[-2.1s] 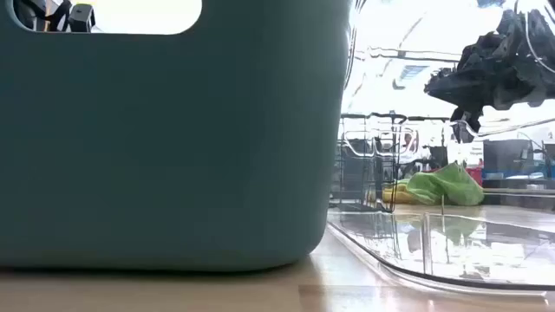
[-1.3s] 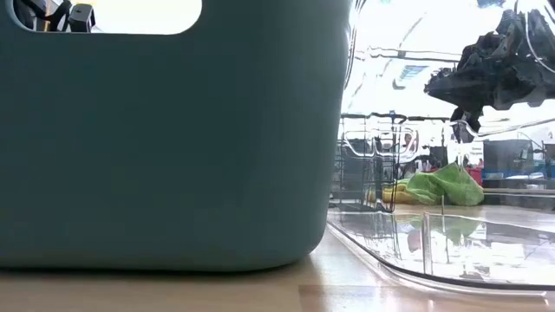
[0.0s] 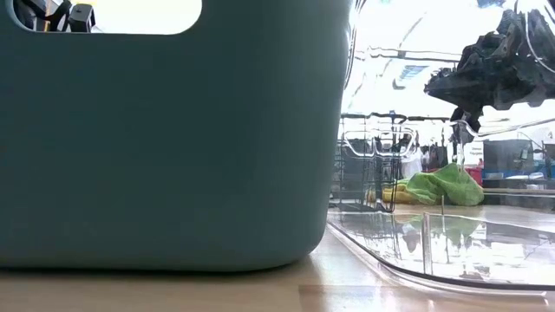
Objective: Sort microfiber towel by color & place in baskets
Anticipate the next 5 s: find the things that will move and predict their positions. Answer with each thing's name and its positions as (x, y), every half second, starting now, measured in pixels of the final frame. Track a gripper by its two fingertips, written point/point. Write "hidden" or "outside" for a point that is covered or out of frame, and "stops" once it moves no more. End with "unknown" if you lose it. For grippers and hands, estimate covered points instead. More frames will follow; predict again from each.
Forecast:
light green towel: (442, 185) (442, 185) (442, 185) (442, 185) (442, 185) (442, 185) (442, 185) (442, 185) (442, 185) (441, 185) (423, 135)
robot's right gripper: (426, 88)/(426, 88) (426, 88)/(426, 88) (426, 88)/(426, 88) (425, 88)/(425, 88) (425, 88)/(425, 88) (426, 88)/(426, 88) (414, 78)/(414, 78) (413, 60)/(413, 61) (390, 138)/(403, 147) (392, 179)/(410, 182) (404, 146)/(405, 146)

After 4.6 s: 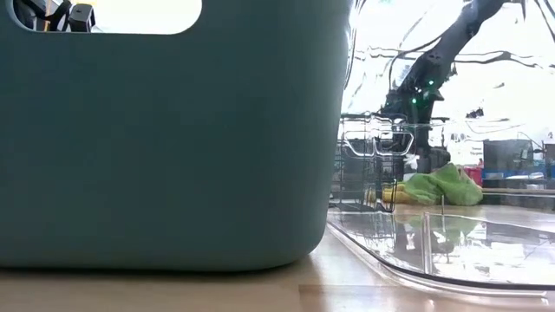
light green towel: (441, 185) (418, 122) (396, 59) (371, 23) (345, 95) (350, 148) (349, 154) (349, 163) (349, 167) stops
robot's left gripper: (163, 59)/(163, 59) (163, 59)/(163, 59) (163, 59)/(163, 59) (163, 59)/(163, 59) (163, 59)/(163, 59) (163, 59)/(163, 59) (163, 59)/(163, 59) (163, 58)/(163, 58) (166, 4)/(166, 3) (155, 84)/(166, 79) (148, 132)/(158, 133)
robot's right gripper: (392, 181)/(408, 183) (404, 127)/(405, 127) outside outside (304, 27)/(304, 27) (310, 42)/(312, 53) (322, 21)/(324, 52) (364, 44)/(367, 74) (346, 29)/(348, 59) outside/(336, 22) outside/(348, 26)

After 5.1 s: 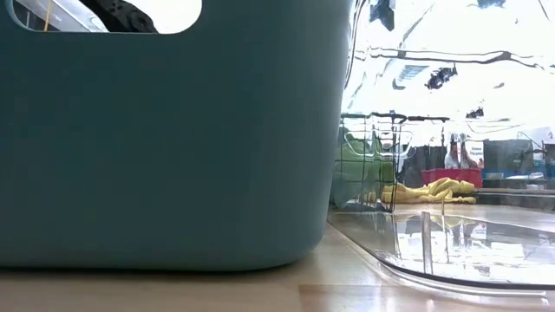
robot's left gripper: (148, 138)/(158, 139) (166, 127)/(167, 127) outside outside outside (280, 56)/(280, 56) (278, 100)/(282, 94) (256, 82)/(261, 69) (269, 54)/(275, 40) (279, 44)/(284, 28) (271, 19)/(274, 0)
robot's right gripper: outside/(347, 26) outside/(349, 23) outside outside outside outside outside/(386, 9) outside/(438, 29) outside outside outside

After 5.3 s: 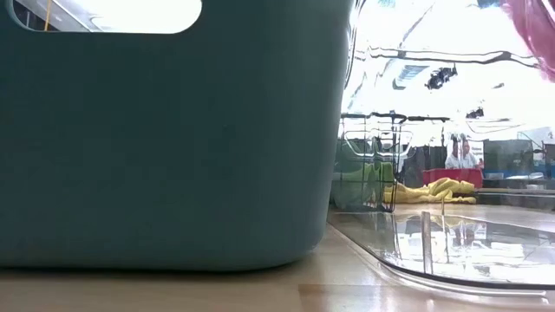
pink towel: (536, 28) (387, 10) hidden (180, 19) hidden hidden hidden hidden hidden hidden hidden
robot's right gripper: outside outside outside outside outside outside outside outside outside/(367, 9) outside outside

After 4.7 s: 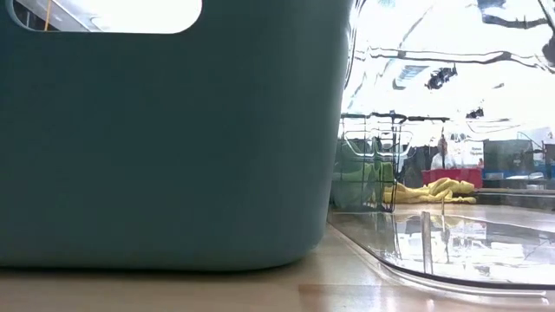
light green towel: (349, 179) (349, 179) (349, 179) (349, 179) (349, 179) (349, 179) (347, 180) (342, 183) (333, 185) (327, 186) (340, 186)
second green towel: hidden hidden hidden hidden (387, 59) hidden hidden (342, 152) (333, 161) (326, 171) (334, 172)
black wire basket: (349, 163) (349, 163) (349, 163) (349, 163) (349, 163) (349, 163) (346, 163) (338, 163) (327, 163) (321, 163) (337, 162)
robot's right gripper: outside outside outside outside outside outside (317, 3)/(317, 3) (342, 87)/(342, 87) (293, 103)/(293, 103) (273, 133)/(273, 133) (304, 178)/(304, 178)

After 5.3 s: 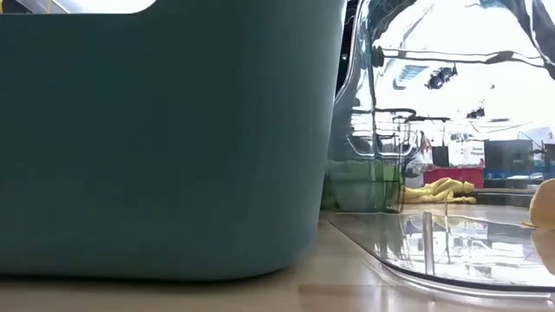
teal plastic basket: (160, 134) (156, 144) (154, 149) (153, 149) (153, 149) (152, 149) (152, 149) (152, 148) (151, 143) (154, 132) (156, 128)
robot's left gripper: outside outside outside outside outside outside (221, 41)/(221, 41) (236, 81)/(236, 81) (249, 98)/(249, 98) (256, 102)/(256, 102) (271, 66)/(271, 66)
robot's right gripper: (324, 183)/(324, 183) (327, 184)/(327, 184) (318, 182)/(318, 182) (315, 170)/(317, 170) (311, 116)/(322, 123) (344, 21)/(349, 30) (368, 26)/(369, 26) (369, 27)/(369, 27) (369, 27)/(369, 27) (369, 27)/(369, 27) (377, 31)/(377, 31)

